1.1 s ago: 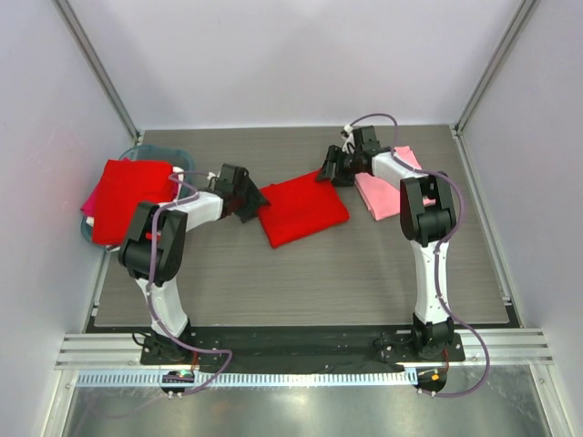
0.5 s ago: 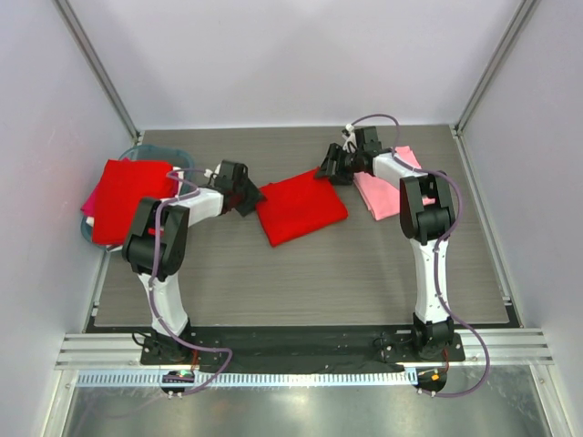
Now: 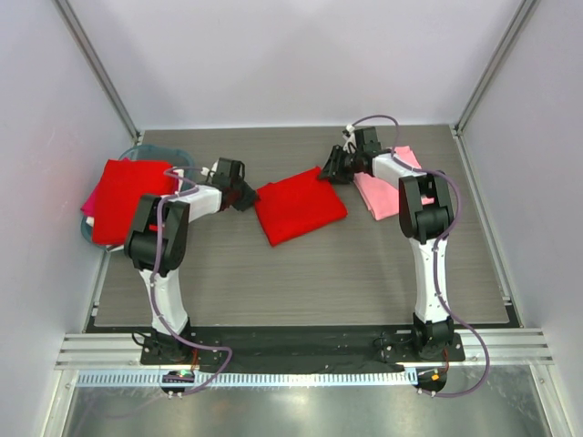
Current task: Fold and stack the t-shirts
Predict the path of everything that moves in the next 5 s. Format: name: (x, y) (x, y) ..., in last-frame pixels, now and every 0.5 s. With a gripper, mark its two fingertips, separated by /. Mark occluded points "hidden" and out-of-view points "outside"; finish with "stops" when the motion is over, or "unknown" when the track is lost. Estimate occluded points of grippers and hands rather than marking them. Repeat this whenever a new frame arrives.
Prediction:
folded red t-shirt: (300, 206) (298, 205) (332, 180) (381, 167) (403, 174) (410, 180) (414, 183) (415, 185) (409, 186) (407, 184) (401, 180)
robot's left gripper: (254, 202)/(258, 198) (257, 196)/(258, 195) (276, 172)/(277, 172) (340, 152)/(340, 152) (369, 167)/(369, 167) (379, 173)/(379, 173) (384, 178)/(384, 177) (383, 177)/(384, 177) (377, 173)/(377, 173) (373, 174)/(373, 174) (363, 168)/(363, 168)
robot's right gripper: (317, 180)/(324, 183) (321, 181)/(321, 181) (344, 153)/(344, 153) (425, 137)/(425, 137) (441, 149)/(441, 149) (447, 154)/(447, 154) (456, 157)/(456, 158) (454, 160)/(454, 160) (447, 163)/(447, 163) (441, 154)/(441, 154) (431, 151)/(431, 151)

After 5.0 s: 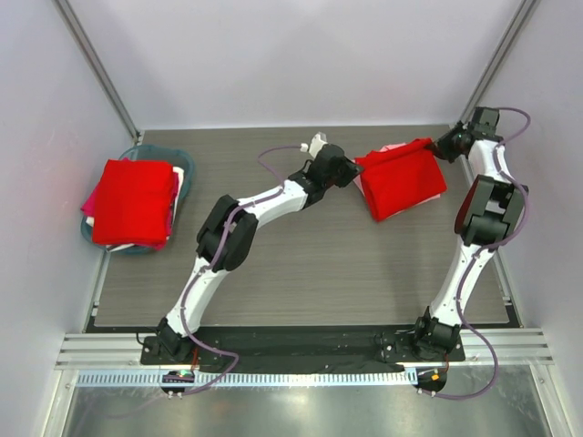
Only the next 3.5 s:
folded pink t-shirt: (394, 182) (394, 182) (394, 182) (394, 182) (394, 182) (395, 181) (401, 179) (408, 179)
robot's left gripper: (361, 168)/(361, 168) (321, 177)/(336, 166) (294, 170)/(312, 161) (276, 191)/(295, 184) (271, 195)/(290, 187) (269, 196)/(288, 189) (267, 196)/(287, 189) (242, 207)/(266, 200)
robot's right gripper: (428, 149)/(429, 150) (420, 147)/(437, 161) (385, 153)/(391, 155) (362, 173)/(362, 173) (345, 189)/(345, 189) (355, 191)/(355, 191) (361, 179)/(361, 179) (371, 181)/(372, 180)

